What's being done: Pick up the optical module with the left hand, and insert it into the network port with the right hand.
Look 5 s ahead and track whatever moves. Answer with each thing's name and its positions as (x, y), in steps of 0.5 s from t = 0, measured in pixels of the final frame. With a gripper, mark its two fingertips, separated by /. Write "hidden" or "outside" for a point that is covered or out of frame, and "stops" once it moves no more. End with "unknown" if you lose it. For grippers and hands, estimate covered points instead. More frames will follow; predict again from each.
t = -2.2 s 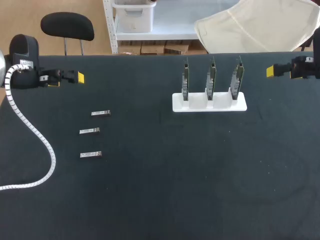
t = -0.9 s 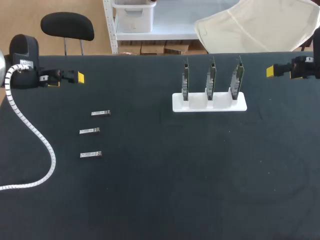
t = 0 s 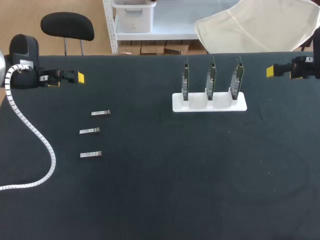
robot's left gripper: (59, 83)/(81, 80) (57, 77)/(79, 85) (62, 77)/(77, 91) (71, 85)/(80, 103) (79, 91)/(84, 112) (85, 95)/(88, 115) (89, 98)/(92, 119) (91, 99)/(93, 121) (93, 100)/(95, 121) (93, 102)/(95, 123) (93, 104)/(96, 125)

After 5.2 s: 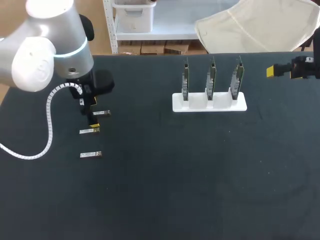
silver optical module: (101, 113) (101, 113) (103, 97) (106, 65) (102, 57) (121, 43) (142, 29) (143, 30) (157, 26) (175, 28) (183, 36)
robot's left gripper: (94, 105)/(96, 125) (94, 110)/(95, 116) (96, 103)/(98, 105) (103, 68)/(105, 69) (99, 64)/(101, 66) (118, 47)/(120, 49) (139, 36)/(140, 39) (139, 37)/(140, 40) (152, 33)/(153, 36) (172, 33)/(173, 36) (183, 41)/(184, 44)

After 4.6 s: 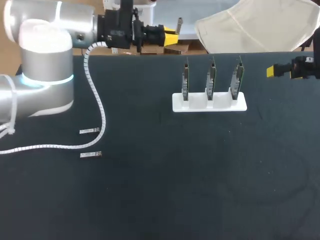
silver optical module: (178, 28) (184, 38) (187, 43) stops
robot's left gripper: (176, 35)/(176, 38) (183, 45)/(184, 47) (185, 51)/(186, 53) stops
robot's right gripper: (269, 74)/(291, 76) (269, 74)/(291, 76) (269, 74)/(291, 76) (269, 74)/(291, 76) (269, 74)/(291, 76) (254, 67)/(274, 61) (237, 61)/(253, 53) (232, 61)/(243, 49) (219, 57)/(225, 40) (207, 53)/(210, 36) (196, 49)/(195, 32)

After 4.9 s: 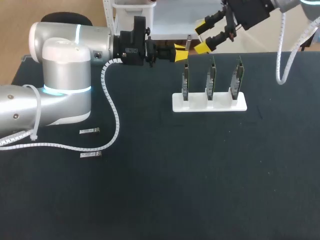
robot's left gripper: (186, 52)/(187, 54) (186, 52)/(187, 54) (186, 52)/(187, 54) (186, 52)/(187, 54) (186, 52)/(187, 54) (186, 49)/(187, 57) (184, 45)/(188, 61) (175, 46)/(179, 64) (170, 59)/(174, 77) stops
robot's right gripper: (197, 49)/(197, 32) (194, 50)/(192, 34) (189, 50)/(186, 35) (188, 47)/(186, 33) (187, 41)/(187, 38) (188, 41)/(188, 38) (189, 40)/(189, 38) stops

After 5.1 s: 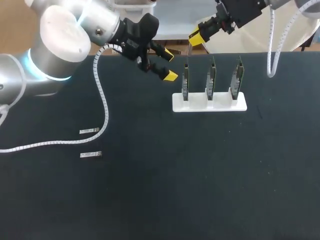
silver optical module: (191, 46) (191, 47) (191, 52) (188, 55) (187, 56) (187, 56) (187, 57) (187, 58) (187, 60) (186, 62) (186, 64)
robot's right gripper: (191, 42)/(190, 39) (192, 42)/(191, 40) (190, 47)/(190, 44) (187, 52)/(186, 49) (186, 51)/(186, 48) (186, 52)/(186, 49) (186, 53)/(185, 51) (185, 54)/(185, 51) (186, 56)/(186, 53) (186, 57)/(186, 55) (186, 59)/(186, 56)

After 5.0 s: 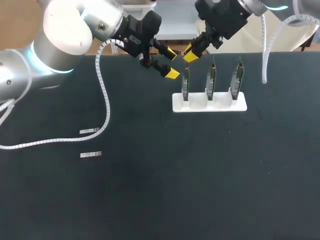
robot's right gripper: (186, 59)/(186, 56) (186, 61)/(186, 55) (197, 59)/(197, 44) (203, 59)/(203, 46) (202, 53)/(202, 52) (194, 55)/(194, 55) (186, 57)/(186, 57) (184, 57)/(184, 57) (184, 59)/(184, 59) (185, 61)/(185, 61) (184, 56)/(184, 55)

